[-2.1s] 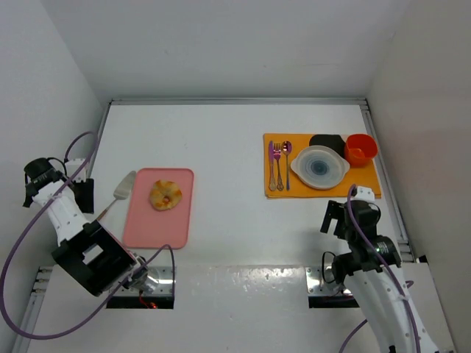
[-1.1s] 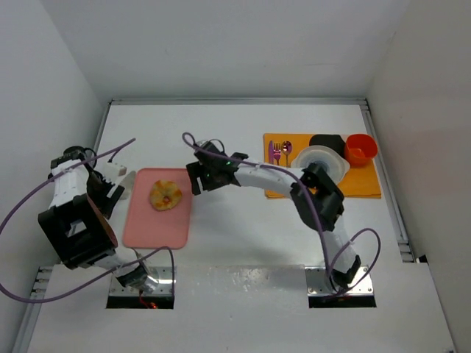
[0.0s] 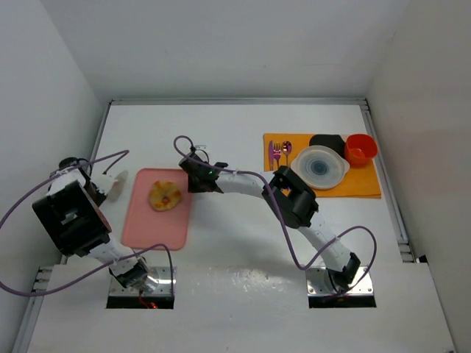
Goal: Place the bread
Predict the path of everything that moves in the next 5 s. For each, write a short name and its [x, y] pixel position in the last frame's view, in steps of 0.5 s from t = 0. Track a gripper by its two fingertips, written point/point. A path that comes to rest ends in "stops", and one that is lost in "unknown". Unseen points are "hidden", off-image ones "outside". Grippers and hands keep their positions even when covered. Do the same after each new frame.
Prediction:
golden bread roll: [165, 196] [165, 197] [164, 199] [165, 204] [168, 217] [171, 229] [172, 234] [173, 237] [174, 232] [174, 224] [176, 216]
pink tray: [157, 209] [158, 211] [160, 212] [161, 214] stops
metal cake server with wooden handle: [107, 196] [118, 196] [129, 197] [138, 200] [144, 209] [150, 219] [152, 225] [152, 231] [151, 229] [150, 223] [152, 215]
robot's left gripper: [87, 221]/[89, 221] [73, 197]/[74, 199] [83, 203]/[83, 205] [98, 212]/[98, 214] [124, 216]/[124, 218] [121, 220]/[120, 222] [123, 220]/[122, 222] [124, 226]/[123, 228] [123, 235]/[123, 237] [123, 230]/[123, 232] [124, 220]/[124, 222]
robot's right gripper: [192, 187]/[194, 187] [192, 187]/[192, 187] [192, 187]/[192, 187] [192, 188]/[193, 188] [193, 189]/[194, 189] [194, 190]/[194, 190] [194, 190]/[195, 190] [194, 190]/[195, 190] [194, 191]/[195, 191] [198, 191]/[199, 191] [196, 188]/[206, 189]

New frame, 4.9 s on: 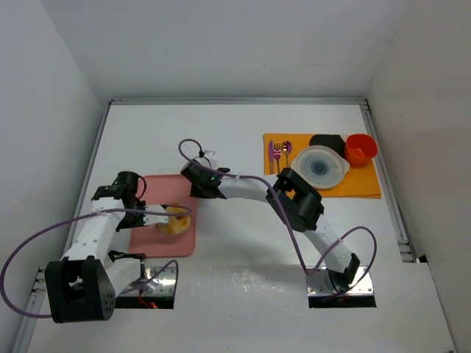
golden bread roll: [174, 220] [183, 201] [231, 170] [281, 169] [296, 170] [303, 165] [308, 164] [312, 165] stops
metal cake server with wooden handle: [149, 219] [159, 202] [207, 172] [257, 170] [273, 172] [280, 168] [287, 166] [293, 165] [296, 158] [292, 149] [281, 129]
robot's left gripper: [124, 225]/[124, 227] [133, 210]/[133, 212] [183, 178]/[183, 181] [240, 175]/[240, 177] [251, 177]/[252, 178] [258, 174]/[258, 176] [262, 170]/[263, 172] [269, 170]/[269, 171] [273, 162]/[273, 164] [268, 150]/[268, 151] [254, 136]/[255, 138]
robot's right gripper: [195, 190]/[201, 191] [217, 157]/[229, 159] [292, 165]/[304, 169] [320, 194]/[331, 199] [323, 203]/[333, 208] [318, 192]/[327, 197] [318, 186]/[326, 191] [322, 186]/[330, 191] [324, 189]/[332, 194] stops

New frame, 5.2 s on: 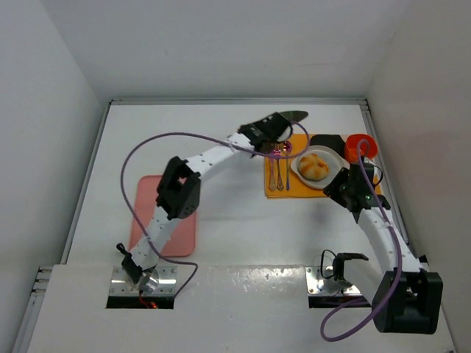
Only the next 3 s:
metal cake server with wooden handle: [277, 121] [129, 149] [109, 188] [110, 203] stops
robot's left gripper: [242, 130]/[243, 132] [115, 184]/[117, 185] [97, 218]/[99, 219] [101, 234]/[103, 234] [88, 225]/[114, 226] [46, 190]/[78, 184] outside/[39, 151]
robot's right gripper: [325, 189]/[333, 194] [320, 209]/[342, 219] [320, 223]/[344, 235] stops

